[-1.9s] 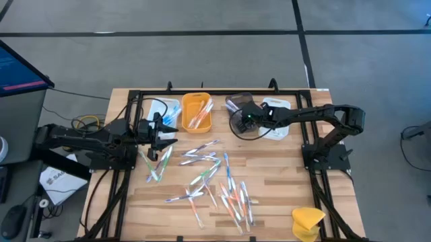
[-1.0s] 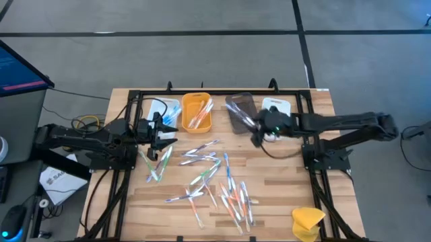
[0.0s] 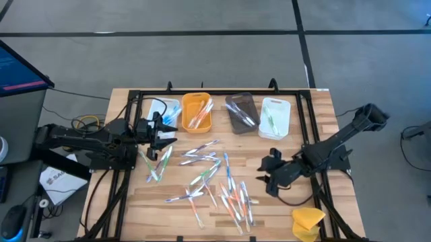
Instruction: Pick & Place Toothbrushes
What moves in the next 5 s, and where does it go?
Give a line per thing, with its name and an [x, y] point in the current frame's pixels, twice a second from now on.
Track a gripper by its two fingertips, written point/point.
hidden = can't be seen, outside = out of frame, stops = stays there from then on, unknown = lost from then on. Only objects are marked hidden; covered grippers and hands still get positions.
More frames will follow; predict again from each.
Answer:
robot's left gripper: [179, 130]/[178, 139] [179, 130]/[178, 139] [178, 130]/[178, 139] [178, 130]/[178, 139] [179, 130]/[178, 139] [183, 132]/[182, 141] [184, 136]/[183, 145] [184, 139]/[183, 148] [187, 152]/[184, 161] [191, 154]/[188, 163] [177, 161]/[175, 168]
robot's right gripper: [256, 178]/[257, 171] [248, 175]/[251, 167] [246, 176]/[248, 167] [244, 171]/[247, 162] [243, 174]/[246, 165] [242, 171]/[244, 159] [245, 176]/[247, 163] [248, 167]/[252, 155] [248, 161]/[252, 149] [250, 165]/[253, 153] [253, 165]/[255, 152]

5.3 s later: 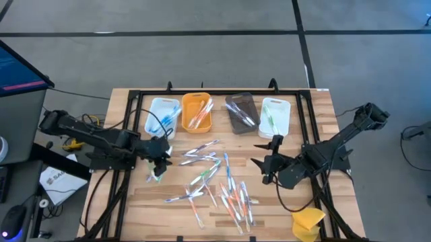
green toothbrush: [165, 163] [165, 163] [165, 163] [165, 163] [165, 163] [165, 163] [164, 163] [164, 162] [168, 160] [177, 158] [190, 159]
robot's left gripper: [169, 158]/[171, 163] [169, 154]/[172, 158] [167, 157]/[170, 160] [165, 160]/[168, 162] [164, 159]/[167, 161] [164, 159]/[167, 161] [163, 160]/[166, 162] [165, 161]/[165, 161] [169, 158]/[169, 158] [180, 159]/[180, 159] [192, 160]/[192, 161]
robot's right gripper: [251, 158]/[254, 146] [249, 164]/[251, 151] [245, 172]/[246, 159] [242, 172]/[243, 160] [242, 174]/[242, 161] [241, 174]/[242, 161] [240, 174]/[241, 162] [238, 175]/[241, 163] [236, 176]/[238, 163] [235, 176]/[237, 163] [228, 174]/[231, 161]

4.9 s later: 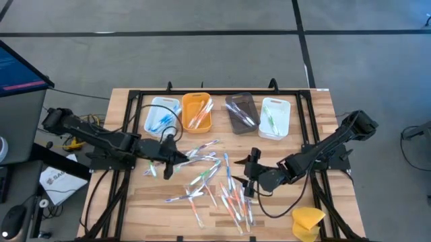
green toothbrush: [187, 158] [199, 164] [201, 159] [206, 154] [211, 151] [214, 158] [213, 159] [213, 160] [255, 151] [280, 139] [278, 123]
robot's left gripper: [189, 159]/[189, 160] [200, 164]/[200, 165] [202, 159]/[202, 160] [208, 155]/[208, 155] [212, 153]/[212, 154] [214, 157]/[214, 158] [214, 160]/[214, 161] [214, 158]/[213, 163] [211, 153]/[211, 162] [201, 145]/[202, 153] [194, 138]/[196, 144]
robot's right gripper: [231, 175]/[233, 163] [222, 171]/[225, 157] [217, 165]/[218, 151] [214, 160]/[216, 146] [211, 162]/[212, 148] [201, 171]/[201, 158] [204, 169]/[204, 161] [207, 162]/[208, 161] [248, 145]/[249, 144] [283, 121]/[284, 121] [278, 100]/[278, 99]

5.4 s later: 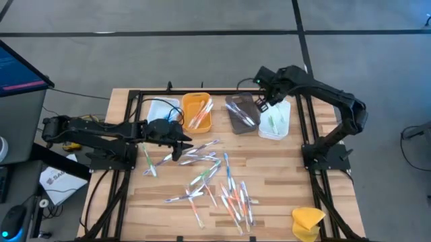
green toothbrush: [277, 110] [277, 112] [276, 114] [275, 118] [274, 120] stops
robot's left gripper: [192, 141]/[193, 146] [188, 143]/[189, 149] [188, 142]/[189, 148] [187, 140]/[188, 146] [187, 140]/[188, 146] [187, 140]/[188, 146] [187, 142]/[188, 148] [190, 152]/[189, 158] [189, 156]/[187, 163] [189, 159]/[187, 166] [189, 162]/[186, 169]
robot's right gripper: [270, 100]/[271, 99] [270, 101]/[270, 100] [271, 106]/[271, 106] [269, 115]/[269, 115] [267, 116]/[270, 115] [272, 110]/[275, 108] [276, 131]/[278, 129] [258, 157]/[259, 153] [247, 180]/[247, 177] [252, 182]/[253, 178] [248, 190]/[251, 182]

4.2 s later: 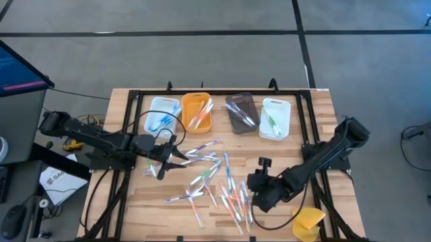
orange toothbrush: [230, 201] [230, 201] [230, 201] [230, 201] [230, 201] [230, 201] [231, 200] [232, 201] [233, 201] [238, 200] [247, 199]
purple toothbrush: [248, 202] [248, 202] [248, 202] [248, 202] [248, 202] [248, 202] [248, 202] [249, 202] [250, 202] [254, 200] [257, 197]
robot's right gripper: [248, 180]/[249, 176] [253, 186]/[255, 182] [245, 190]/[250, 178] [233, 202]/[236, 189] [230, 194]/[236, 182] [232, 197]/[238, 186] [234, 196]/[240, 186] [234, 195]/[239, 188] [237, 194]/[241, 188] [240, 188]/[241, 187] [239, 182]/[240, 181]

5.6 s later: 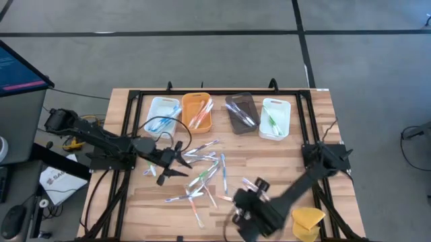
orange toothbrush: [237, 207] [231, 203] [219, 198] [214, 195] [212, 193] [210, 190] [206, 184] [201, 175] [191, 150] [181, 125] [177, 118]
robot's left gripper: [192, 170]/[189, 176] [199, 180]/[195, 187] [206, 183]/[203, 191] [208, 187]/[204, 194] [208, 186]/[204, 194] [207, 189]/[207, 190] [205, 187]/[204, 188] [199, 174]/[199, 175] [190, 150]/[190, 151] [178, 121]/[178, 122] [182, 111]/[182, 112]
robot's right gripper: [240, 194]/[240, 192] [229, 194]/[229, 193] [214, 194]/[215, 193] [211, 191]/[211, 190] [210, 192]/[210, 191] [209, 191]/[210, 190] [218, 195]/[221, 186] [244, 193]/[252, 184] [250, 203]/[258, 195] [248, 200]/[256, 191] [246, 193]/[253, 184]

